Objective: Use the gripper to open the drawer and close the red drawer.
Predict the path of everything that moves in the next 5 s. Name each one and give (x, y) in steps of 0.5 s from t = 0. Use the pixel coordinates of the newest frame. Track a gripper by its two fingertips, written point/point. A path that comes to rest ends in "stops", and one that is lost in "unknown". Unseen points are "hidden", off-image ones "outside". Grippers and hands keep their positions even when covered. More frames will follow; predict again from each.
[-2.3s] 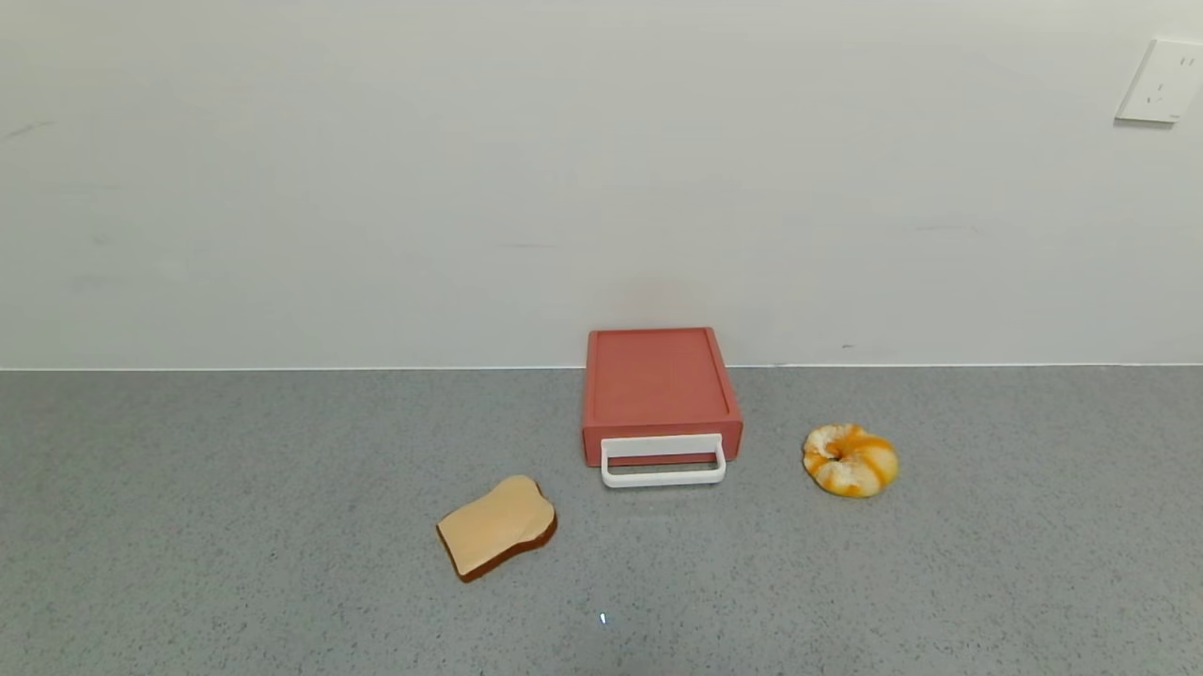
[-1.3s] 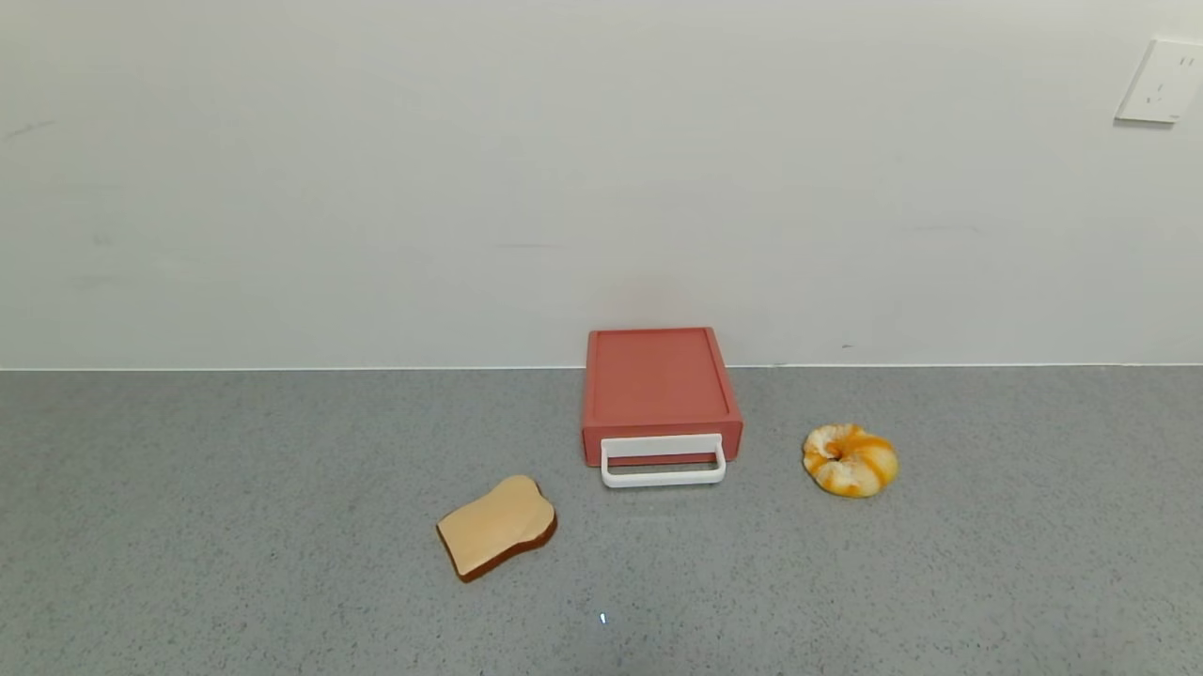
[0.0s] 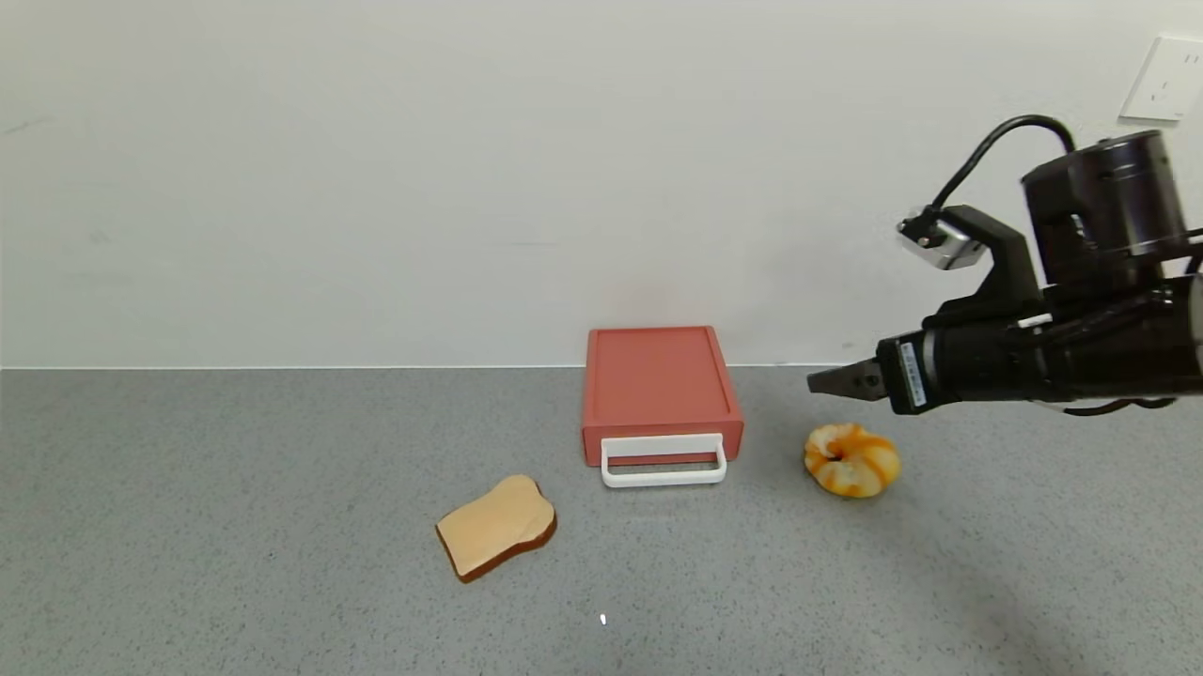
red drawer with white handle: (662, 402) (662, 402) (662, 402) (662, 402) (662, 402) (662, 402) (662, 402) (662, 403) (663, 412) (665, 426) (666, 441)
robot's right gripper: (808, 382)/(874, 363) (788, 389)/(792, 388) (752, 388)/(756, 386) (699, 405)/(704, 403) (675, 438)/(679, 436) (662, 450)/(667, 449) (664, 454)/(668, 453) (664, 462)/(668, 461) (666, 481)/(671, 480) (675, 504)/(679, 502) (676, 519)/(681, 518)

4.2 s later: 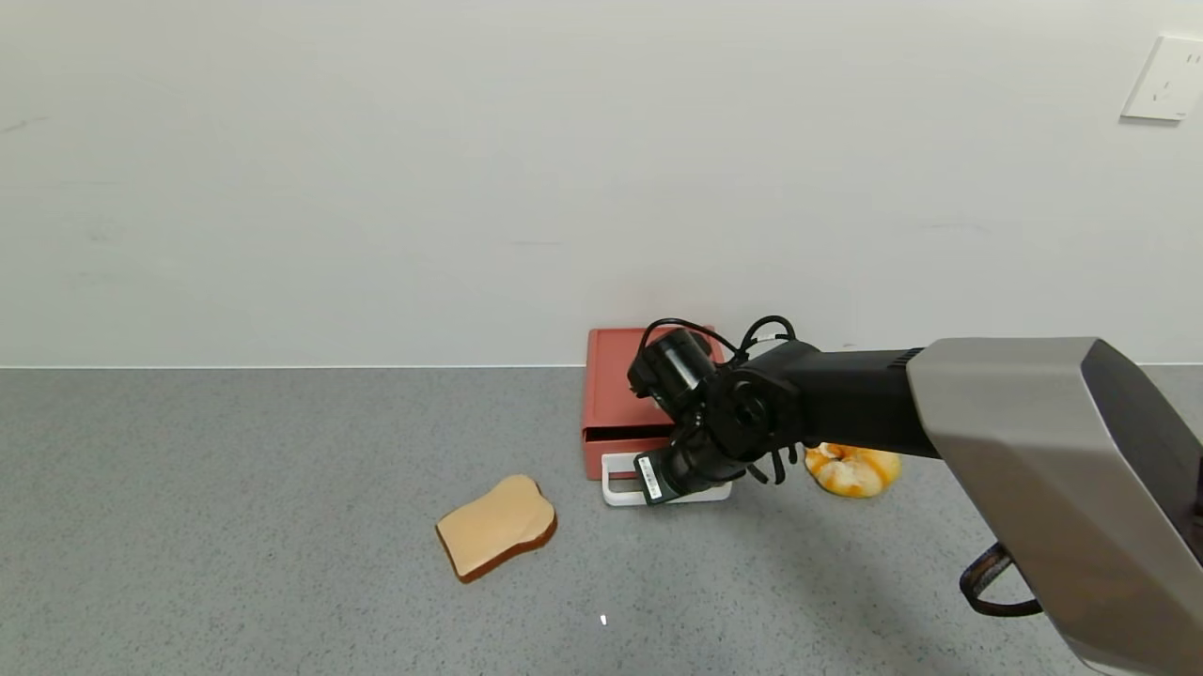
red drawer with white handle: (664, 417) (665, 432) (667, 447) (668, 465) (669, 487) (671, 504) stops
robot's right gripper: (670, 490)/(674, 488) (676, 508)/(680, 507) (678, 527)/(682, 526) (680, 560)/(685, 558) (680, 580)/(685, 578) (687, 599)/(692, 597) (693, 609)/(698, 607) (699, 601)/(705, 599) (777, 535)/(782, 532) (877, 431)/(881, 430) (897, 415)/(900, 414)

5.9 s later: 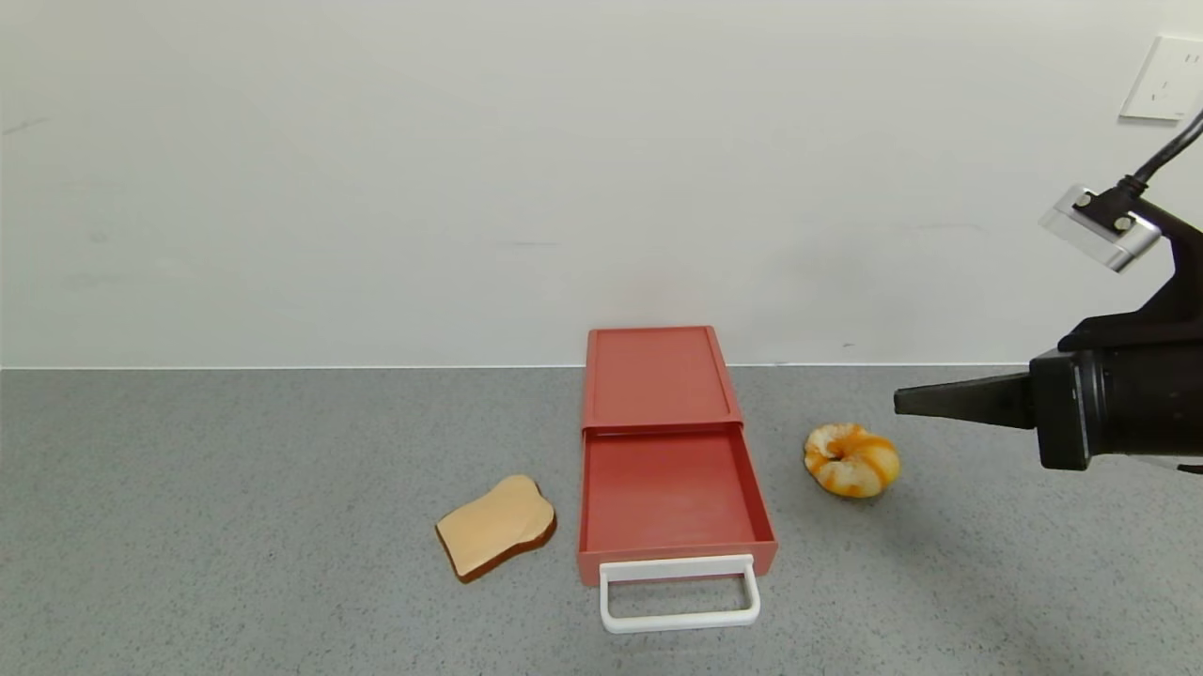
red drawer with white handle: (673, 509) (673, 509) (673, 509) (673, 509) (673, 509) (673, 509) (673, 509) (673, 509) (671, 500) (667, 487) (665, 468)
robot's right gripper: (898, 403)/(902, 402) (861, 427)/(865, 425) (790, 507)/(795, 505) (732, 563)/(738, 561) (706, 612)/(712, 609) (681, 615)/(686, 613) (676, 599)/(682, 597) (680, 586)/(685, 584) (681, 568)/(686, 566) (672, 547)/(677, 545) (669, 524)/(674, 523)

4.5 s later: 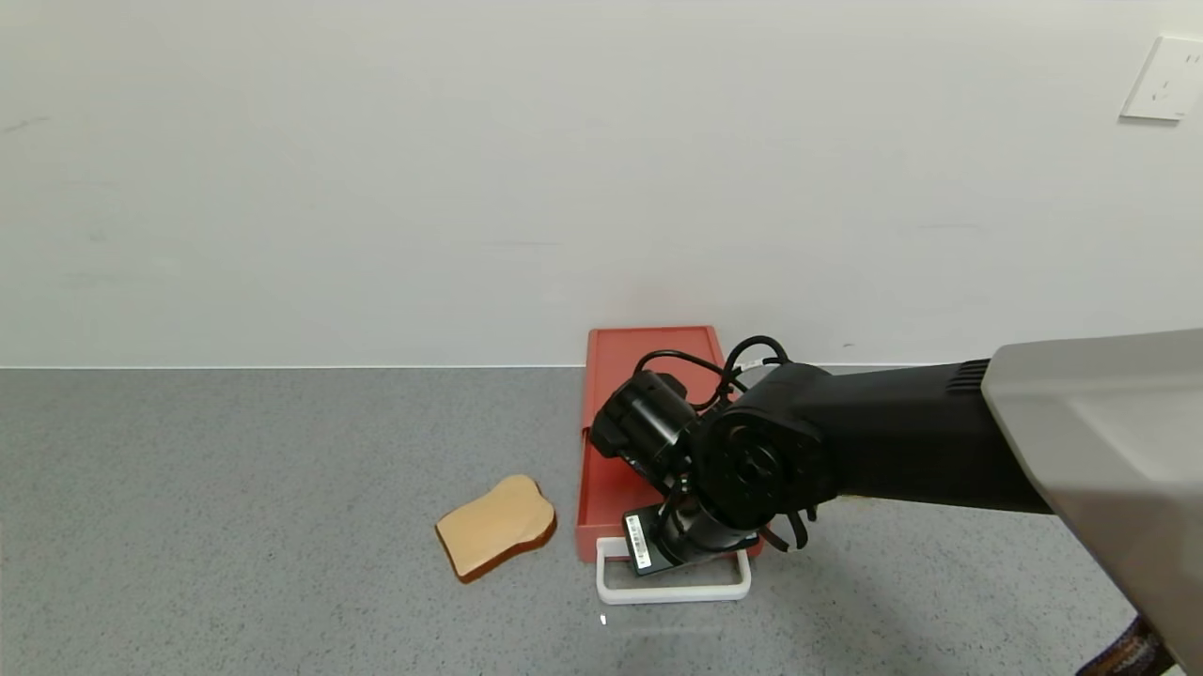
red drawer with white handle: (667, 488) (665, 470) (665, 447) (664, 429) (663, 416) (662, 410) stops
robot's right gripper: (672, 548)/(677, 546) (669, 526)/(674, 525) (670, 499)/(675, 498) (666, 477)/(671, 476) (668, 454)/(672, 453) (668, 445)/(672, 444) (670, 438)/(674, 437) (670, 434)/(675, 433) (674, 437)/(679, 436) (723, 431)/(729, 428) (788, 443)/(833, 416)

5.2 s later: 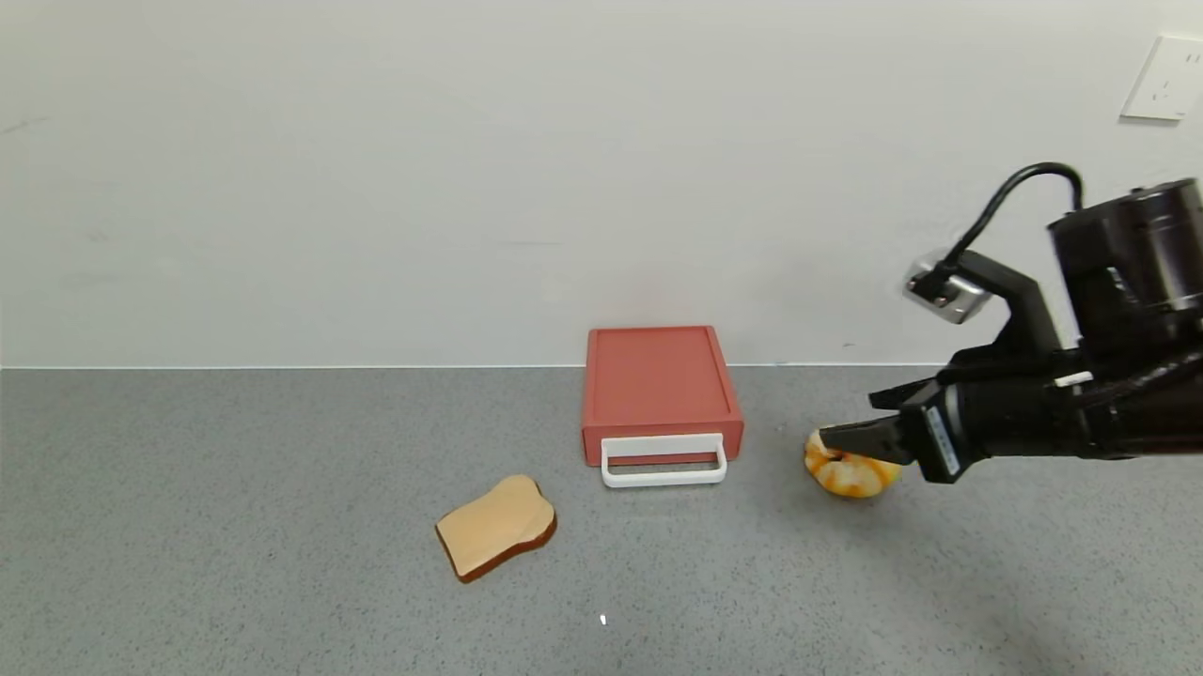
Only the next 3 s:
robot's right gripper: (827, 438)/(877, 404) (977, 465)/(1040, 419) (1196, 494)/outside outside outside outside outside

